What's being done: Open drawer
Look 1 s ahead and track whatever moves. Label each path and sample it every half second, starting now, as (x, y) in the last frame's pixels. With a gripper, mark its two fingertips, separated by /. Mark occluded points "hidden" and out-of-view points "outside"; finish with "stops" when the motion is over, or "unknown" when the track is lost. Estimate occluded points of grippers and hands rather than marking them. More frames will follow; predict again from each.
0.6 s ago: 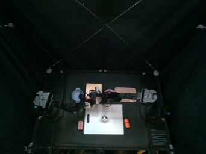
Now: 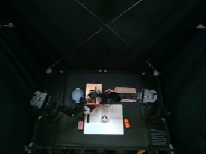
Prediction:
wooden drawer with red front: (94, 100) (94, 102) (94, 105)
robot's left gripper: (93, 108)/(95, 109) (93, 111)/(95, 112) (92, 114)/(95, 116)

